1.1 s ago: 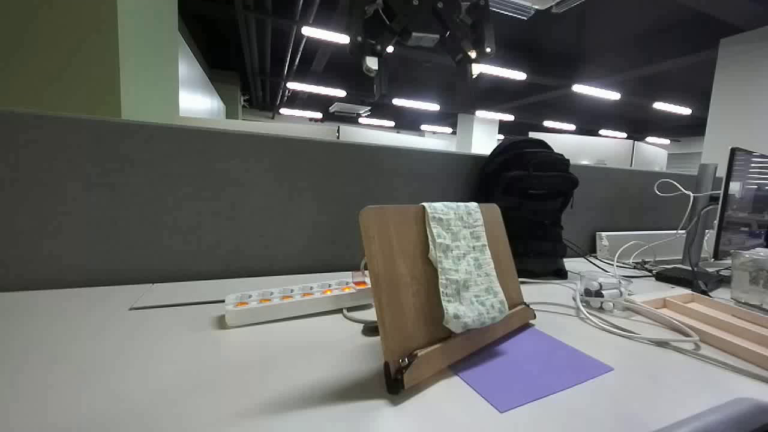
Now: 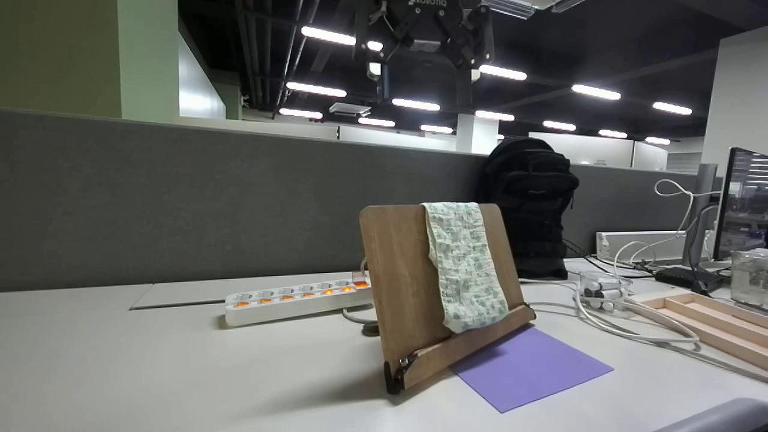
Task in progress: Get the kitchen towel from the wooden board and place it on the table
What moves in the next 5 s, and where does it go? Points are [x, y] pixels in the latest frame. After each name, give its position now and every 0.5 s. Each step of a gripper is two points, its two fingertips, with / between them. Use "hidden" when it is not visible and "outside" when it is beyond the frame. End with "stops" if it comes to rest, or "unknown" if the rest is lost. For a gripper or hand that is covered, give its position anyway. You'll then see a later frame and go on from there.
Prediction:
gripper: [460, 105]/[387, 102] [484, 122]/[425, 117] [485, 149]/[440, 146] [480, 158]/[442, 157] [478, 168]/[445, 174] [469, 195]/[440, 204] [462, 212]/[439, 220] [453, 224]/[443, 228] [449, 225]/[449, 225] [449, 225]/[441, 228] [440, 219]/[421, 226]

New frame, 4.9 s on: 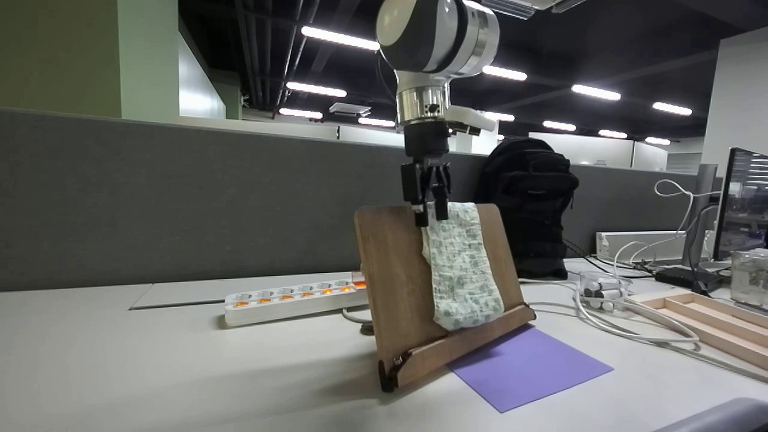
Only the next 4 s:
green patterned kitchen towel: [461, 264] [457, 262] [455, 261] [453, 260] [472, 255] [509, 248] [506, 285] [490, 343] [497, 359]
gripper: [440, 220]/[423, 226] [438, 217]/[419, 223] [431, 222]/[420, 224] [428, 219]/[425, 219] [484, 194]/[480, 194] [532, 173]/[529, 173] [513, 203]/[509, 202] [512, 226]/[483, 217] [528, 225]/[477, 211]

